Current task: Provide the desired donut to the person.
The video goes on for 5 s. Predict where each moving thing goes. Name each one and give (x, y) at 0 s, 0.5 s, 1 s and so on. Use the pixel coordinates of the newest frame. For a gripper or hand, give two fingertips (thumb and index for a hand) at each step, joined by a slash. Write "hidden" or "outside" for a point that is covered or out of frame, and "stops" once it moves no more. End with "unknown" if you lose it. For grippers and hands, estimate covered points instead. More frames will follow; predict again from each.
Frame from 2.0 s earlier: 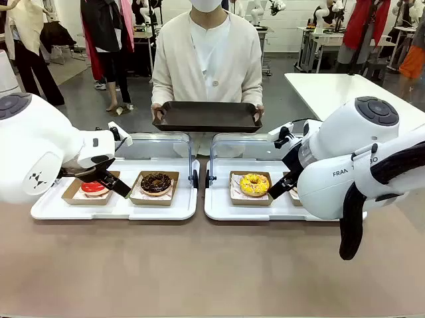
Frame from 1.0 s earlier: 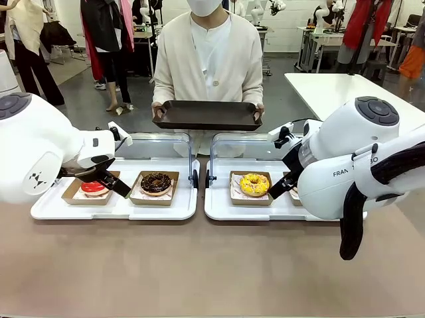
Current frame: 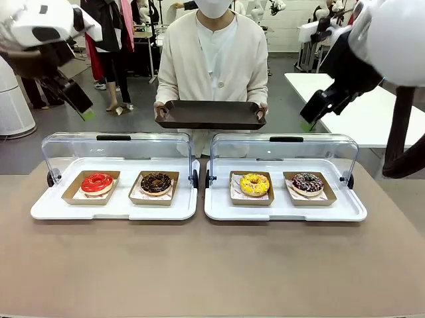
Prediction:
black serving tray: (211, 115) (211, 115) (211, 115) (208, 114) (207, 113) (207, 113) (209, 112) (211, 110) (211, 105) (209, 102) (206, 105)
hand on the left: (164, 107)/(162, 117) (164, 107)/(162, 117) (164, 107)/(162, 117) (161, 107)/(159, 116) (161, 106)/(158, 115) (162, 104)/(159, 114) (164, 103)/(161, 113) (132, 94)/(130, 106) (101, 92)/(96, 111) (81, 96)/(73, 120) (77, 98)/(69, 123)
hand on the right: (261, 108)/(259, 118) (261, 108)/(259, 118) (261, 107)/(259, 118) (259, 106)/(257, 117) (258, 104)/(256, 116) (258, 103)/(257, 115) (259, 105)/(258, 116) (259, 104)/(259, 115) (260, 100)/(259, 110) (258, 97)/(258, 107) (254, 98)/(254, 108)
robot's left gripper: (90, 122)/(64, 102) (90, 123)/(64, 103) (79, 129)/(69, 110) (1, 125)/(29, 107) outside outside stops
robot's right gripper: (331, 117)/(302, 132) (333, 117)/(304, 132) (338, 121)/(314, 132) (405, 142)/(416, 151) outside outside stops

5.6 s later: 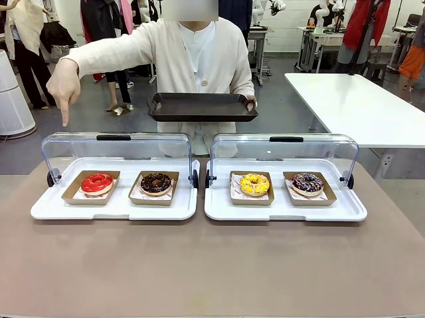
black serving tray: (203, 107) (205, 106) (208, 106) (211, 106) (214, 107) stops
hand on the left: (72, 101)/(65, 126) (76, 99)/(70, 123) (80, 98)/(75, 122) (85, 99)/(80, 123) (90, 99)/(86, 123) (91, 100)/(86, 124) (90, 101)/(84, 125) (88, 102)/(82, 126) stops
hand on the right: (249, 99)/(250, 110) (253, 100)/(253, 110) (256, 100)/(257, 110) (260, 100)/(260, 110) (264, 100)/(264, 111) stops
robot's left gripper: outside outside (21, 190)/(48, 168) (40, 213)/(63, 191) (42, 209)/(62, 187) (43, 210)/(64, 187) (49, 211)/(69, 190) (58, 208)/(75, 188) (63, 209)/(78, 188) (64, 209)/(79, 189) (66, 209)/(77, 195)

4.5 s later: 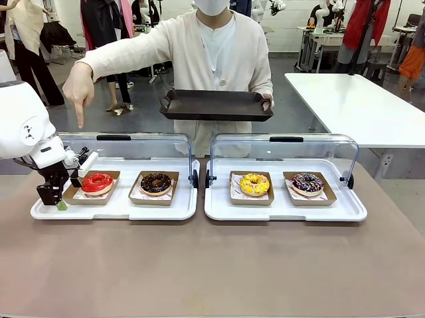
red donut in cardboard box: (91, 187) (91, 187) (92, 187) (89, 188) (79, 180) (68, 160) (57, 139) (53, 131) (53, 131) (53, 130) (73, 118)
black serving tray: (216, 105) (216, 105) (216, 105) (216, 106) (216, 108) (212, 108) (208, 108) (206, 111) (201, 120) (196, 126) (195, 126)
hand on the left: (88, 103)/(81, 128) (88, 104)/(81, 129) (88, 104)/(82, 128) (106, 106)/(101, 123) (134, 109)/(129, 116) (143, 104)/(139, 114) (152, 99)/(149, 111) (149, 97)/(147, 112) (140, 103)/(137, 120) (135, 106)/(132, 126) (134, 106)/(131, 126)
hand on the right: (265, 99)/(266, 109) (265, 98)/(265, 109) (264, 98)/(265, 109) (265, 99)/(265, 110) (264, 100)/(265, 111) (263, 100)/(263, 112) (262, 100)/(261, 112) (268, 100)/(265, 115) (270, 107)/(267, 125) (267, 112)/(264, 132) (266, 112)/(263, 132)
robot's left gripper: (64, 209)/(79, 189) (66, 209)/(77, 195) (70, 205)/(73, 201) (70, 201)/(71, 201) (36, 197)/(37, 197) (10, 157)/(10, 157) (13, 141)/(14, 141) (13, 140)/(14, 139) (13, 140)/(14, 139) (14, 140)/(14, 139) (6, 117)/(6, 116)

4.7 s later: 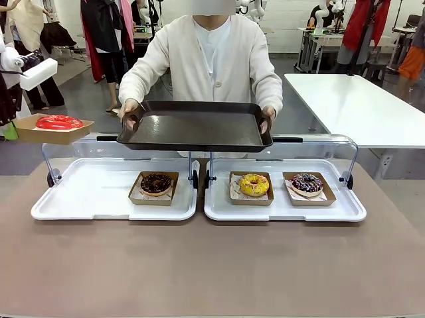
red donut in cardboard box: (53, 129) (85, 110) (118, 91) (136, 90) (145, 102) (154, 114) (158, 120) (156, 120) (155, 120) (152, 120) (150, 118)
hand on the left: (133, 107)/(131, 127) (134, 106)/(131, 126) (134, 106)/(131, 125) (134, 106)/(131, 125) (135, 106)/(132, 124) (135, 105)/(132, 123) (135, 105)/(132, 123) (135, 106)/(131, 123) (133, 106)/(128, 122) (131, 106)/(124, 121) (128, 105)/(121, 120)
hand on the right: (266, 112)/(263, 132) (266, 112)/(263, 131) (266, 111)/(263, 131) (266, 111)/(263, 130) (266, 110)/(263, 129) (266, 108)/(263, 128) (266, 108)/(263, 127) (265, 109)/(262, 127) (264, 109)/(261, 127) (261, 108)/(258, 126) (258, 106)/(255, 124)
robot's left gripper: (13, 137)/(13, 137) (4, 93)/(4, 92) (72, 80)/(72, 80) (117, 100)/(117, 100) (132, 116)/(132, 116) (136, 129)/(140, 121) (135, 130)/(140, 120) (133, 132)/(141, 114) (128, 132)/(138, 114) (57, 136)/(79, 115) (16, 161)/(41, 137)

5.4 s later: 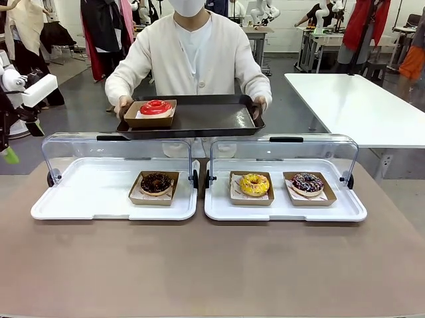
red donut in cardboard box: (151, 113) (165, 102) (177, 109) (178, 108) (178, 107) (177, 107) (177, 106) (176, 104) (173, 102) (168, 101) (162, 102)
black serving tray: (191, 117) (200, 104) (208, 111) (209, 111) (209, 110) (207, 109) (207, 109) (206, 107) (202, 105) (196, 104) (192, 105)
hand on the left: (129, 102)/(123, 117) (145, 93)/(142, 106) (159, 101)/(157, 111) (160, 100)/(158, 111) (161, 100)/(158, 110) (160, 99)/(156, 109) (160, 99)/(157, 109) (159, 98)/(155, 108) (157, 97)/(153, 106) (153, 96)/(149, 106) (147, 97)/(144, 107)
hand on the right: (258, 101)/(255, 118) (261, 94)/(259, 108) (257, 101)/(257, 113) (258, 100)/(258, 112) (258, 100)/(258, 112) (256, 100)/(258, 112) (256, 97)/(261, 113) (253, 89)/(256, 103) (251, 94)/(252, 111) (249, 108)/(250, 131) (245, 107)/(248, 132)
robot's left gripper: (15, 162)/(39, 138) (15, 162)/(40, 138) (17, 160)/(40, 137) outside/(20, 123) outside/(6, 145) outside/(3, 134) outside/(0, 130) stops

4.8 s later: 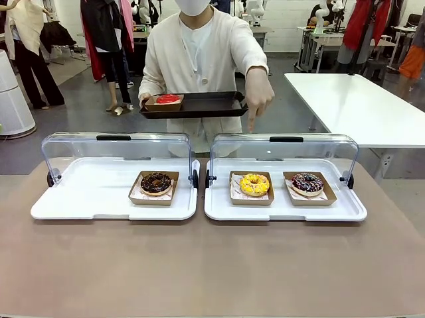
red donut in cardboard box: (164, 103) (162, 102) (163, 103) (168, 103) (173, 102) stops
black serving tray: (194, 105) (191, 105) (193, 106) (197, 106) (201, 106) stops
hand on the left: (149, 97)/(145, 107) (146, 98)/(143, 108) (147, 98)/(144, 108) (153, 96)/(149, 107) (159, 95)/(154, 105) stops
robot's right gripper: outside outside (402, 135)/(407, 151) (337, 152)/(336, 169) (330, 156)/(329, 173) (330, 155)/(330, 172) (306, 164)/(306, 181) (263, 162)/(265, 177) (252, 166)/(255, 181) (253, 165)/(256, 180) (240, 176)/(244, 194)

